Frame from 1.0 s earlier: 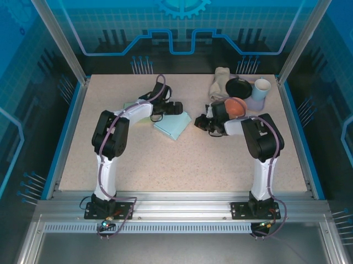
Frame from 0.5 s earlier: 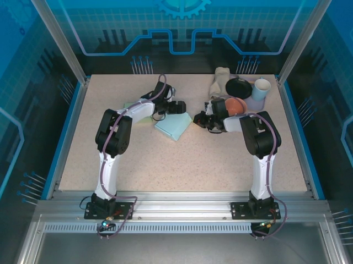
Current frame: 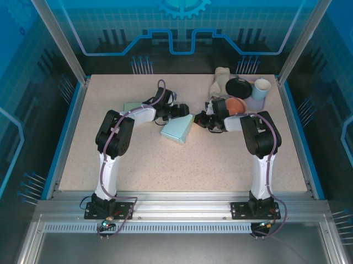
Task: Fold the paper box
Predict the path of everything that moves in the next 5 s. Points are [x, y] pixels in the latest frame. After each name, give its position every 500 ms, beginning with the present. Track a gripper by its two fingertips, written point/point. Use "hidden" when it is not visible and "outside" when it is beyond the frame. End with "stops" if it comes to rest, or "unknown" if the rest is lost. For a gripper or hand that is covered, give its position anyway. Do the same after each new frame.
light blue paper box: [178, 127] [181, 130] [183, 131] [183, 131] [183, 132] [183, 132] [183, 132] [183, 132] [184, 131] [186, 125] [186, 120]
robot's left gripper: [175, 117]/[188, 113] [173, 121]/[188, 117] [161, 139]/[175, 133] [166, 140]/[181, 134] [169, 141]/[183, 136] [170, 142]/[185, 135] [153, 140]/[167, 131] [164, 148]/[176, 139] [170, 144]/[179, 135] [171, 125]/[181, 118] [165, 119]/[180, 112]
robot's right gripper: [193, 122]/[193, 122] [200, 127]/[200, 127] [202, 145]/[202, 145] [193, 146]/[193, 146] [191, 150]/[191, 150] [189, 149]/[189, 149] [190, 141]/[199, 140] [187, 117]/[197, 114] [185, 122]/[193, 119] [193, 125]/[202, 125] [194, 119]/[205, 120]

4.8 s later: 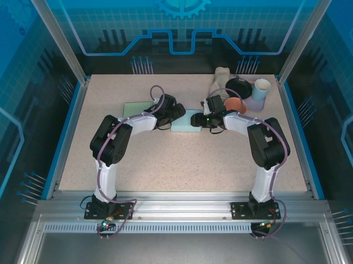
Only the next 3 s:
robot's left gripper: [170, 117]/[181, 111] [147, 118]/[164, 113] [110, 127]/[131, 125] [104, 130]/[123, 126] [114, 122]/[132, 121] [117, 123]/[135, 123] [117, 124]/[135, 124]
robot's right gripper: [193, 122]/[202, 123] [207, 118]/[223, 118] [229, 127]/[249, 124] [234, 128]/[254, 127] [230, 125]/[249, 123] [229, 122]/[247, 120] [229, 123]/[247, 120]

